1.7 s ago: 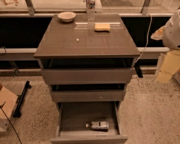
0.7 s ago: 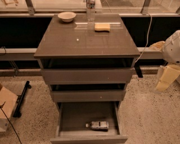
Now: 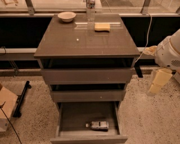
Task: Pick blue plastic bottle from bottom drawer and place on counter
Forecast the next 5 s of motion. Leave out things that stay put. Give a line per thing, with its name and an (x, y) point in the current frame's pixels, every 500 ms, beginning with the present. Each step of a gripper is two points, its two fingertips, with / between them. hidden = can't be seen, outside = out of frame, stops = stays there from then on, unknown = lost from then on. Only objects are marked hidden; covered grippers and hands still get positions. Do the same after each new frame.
robot gripper: (143, 52)/(149, 94) (140, 63)/(146, 104) (138, 70)/(144, 110) (135, 75)/(140, 113) (128, 80)/(133, 117) (122, 86)/(126, 120) (120, 90)/(123, 122) (118, 93)/(120, 124) (114, 96)/(113, 126) (113, 99)/(111, 128) (111, 102)/(108, 130)

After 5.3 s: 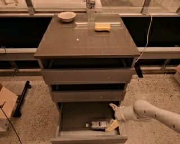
robot gripper: (109, 104)/(107, 131) (107, 104)/(103, 129) (105, 104)/(101, 127) (104, 106)/(100, 127) (103, 107)/(98, 128) (103, 109)/(98, 129) (103, 112)/(97, 131) (102, 115)/(97, 132) (102, 118)/(97, 133) (100, 118)/(97, 130) (99, 118)/(96, 126)

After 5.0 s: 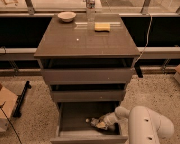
plastic bottle with white cap and tea label: (97, 124) (98, 123) (101, 122) (104, 117) (107, 107) (112, 95) (116, 87) (117, 79) (118, 66) (112, 56) (108, 48)
robot gripper: (99, 118)/(96, 126) (100, 118)/(97, 126) (102, 116)/(101, 126) (105, 111)/(105, 123) (109, 100)/(111, 113) (114, 88)/(115, 102) (117, 80)/(119, 94) (119, 71)/(121, 86) (119, 58)/(121, 74) (114, 49)/(116, 63) (110, 41)/(111, 55)

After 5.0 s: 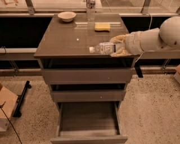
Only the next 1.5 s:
plastic bottle with white cap and tea label: (108, 48) (104, 43) (100, 41) (97, 39)
robot gripper: (110, 41)/(111, 55) (106, 36)/(107, 50) (102, 33)/(103, 46) (99, 31)/(99, 44)

